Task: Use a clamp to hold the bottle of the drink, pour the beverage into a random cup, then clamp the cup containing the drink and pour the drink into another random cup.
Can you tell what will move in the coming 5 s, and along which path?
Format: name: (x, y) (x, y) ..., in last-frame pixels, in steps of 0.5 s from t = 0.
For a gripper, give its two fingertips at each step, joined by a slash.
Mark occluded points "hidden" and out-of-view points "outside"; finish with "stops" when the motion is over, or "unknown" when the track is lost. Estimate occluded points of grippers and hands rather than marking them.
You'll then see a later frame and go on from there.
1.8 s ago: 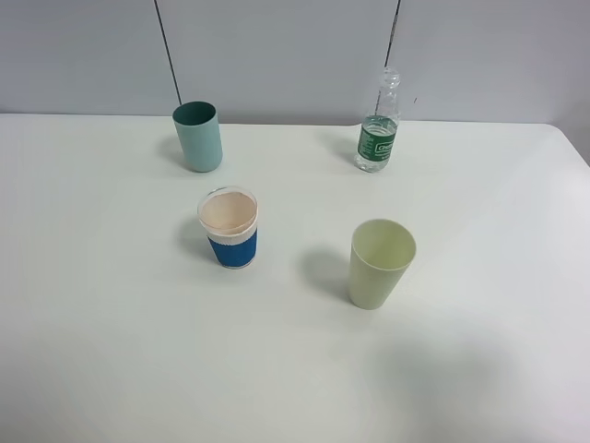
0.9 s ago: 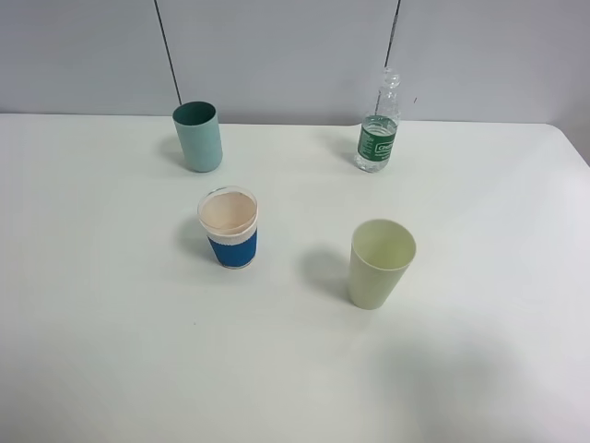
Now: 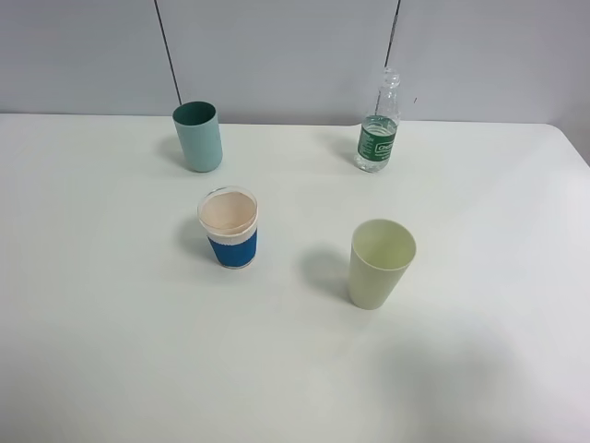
black robot gripper: outside outside outside outside outside (509, 149)/(512, 136) (471, 163)/(472, 151) (428, 169)/(429, 159) (382, 156)/(400, 145) (369, 147)/(392, 134) (359, 141)/(384, 128)

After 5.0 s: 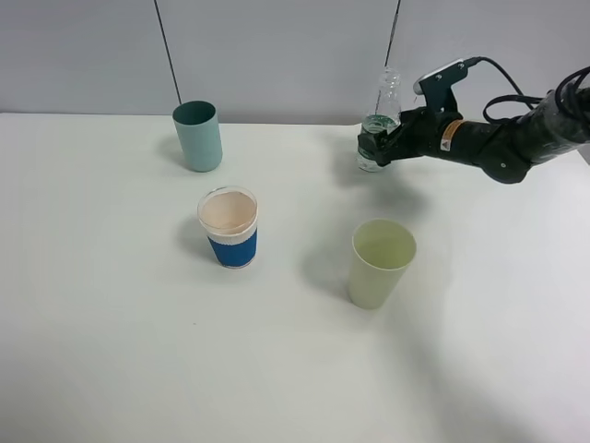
clear plastic bottle with green label: (379, 126) (379, 126) (379, 126) (380, 125) (374, 115) (356, 92) (338, 68) (292, 90) (267, 113) (270, 128) (273, 129)
black robot gripper: (359, 140)/(383, 127) (355, 140)/(381, 126) (353, 139)/(378, 126) (357, 137)/(376, 126) (354, 126)/(368, 118) (334, 105)/(349, 96) (315, 83)/(331, 74) (275, 110)/(292, 92) (255, 135)/(274, 106) (263, 151)/(275, 114) (274, 156)/(276, 115)

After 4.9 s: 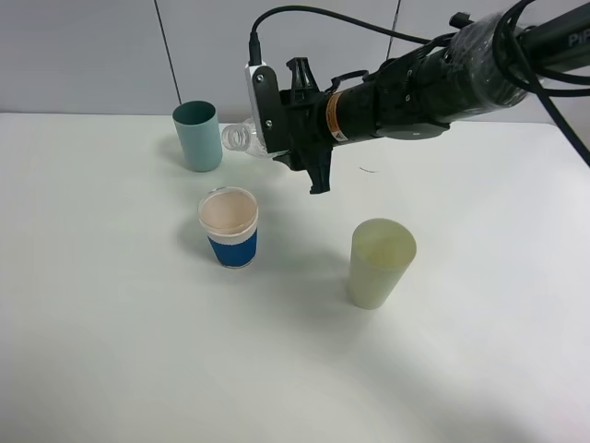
clear plastic bottle with green label: (274, 130) (269, 122) (267, 120) (266, 122) (265, 123) (265, 124) (265, 125) (265, 126) (260, 127) (252, 126) (246, 124)
black robot gripper: (274, 158)/(277, 117) (276, 146)/(270, 106) (278, 139)/(265, 102) (281, 135)/(261, 103) (283, 132)/(257, 105) (284, 130)/(256, 106) (285, 129)/(256, 108) (286, 127)/(255, 109) (281, 129)/(249, 110) (273, 126)/(240, 112) (267, 121)/(230, 112)

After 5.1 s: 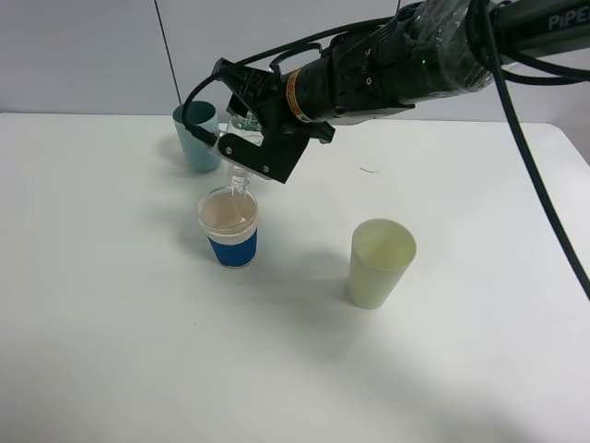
clear plastic bottle with green label: (246, 125) (245, 125) (239, 124) (237, 124) (236, 125) (234, 125) (232, 125) (231, 113) (237, 86) (275, 27) (348, 26)
black robot gripper: (267, 121)/(230, 112) (266, 120)/(230, 113) (261, 119)/(223, 111) (257, 117)/(219, 113) (257, 115)/(217, 113) (255, 114)/(215, 113) (252, 114)/(212, 113) (249, 115)/(218, 100) (246, 106)/(234, 74) (258, 53)/(276, 30) (316, 35)/(334, 25)

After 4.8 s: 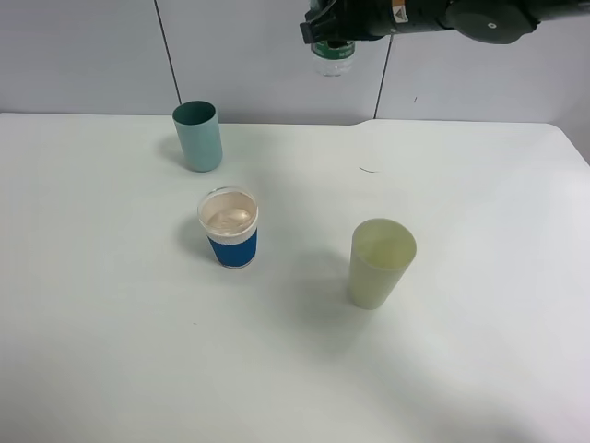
clear plastic bottle with green label: (333, 18) (380, 41) (394, 63) (373, 84) (376, 104) (372, 112) (368, 118) (372, 119) (375, 120) (379, 121) (382, 120)
black robot gripper: (301, 30)/(319, 20) (348, 45)/(367, 34) (365, 72)/(381, 59) (351, 110)/(359, 96) (353, 125)/(361, 111) (351, 134)/(358, 119) (349, 142)/(353, 125) (352, 142)/(357, 125) (354, 142)/(362, 126) (359, 137)/(372, 123) (372, 108)/(382, 91)

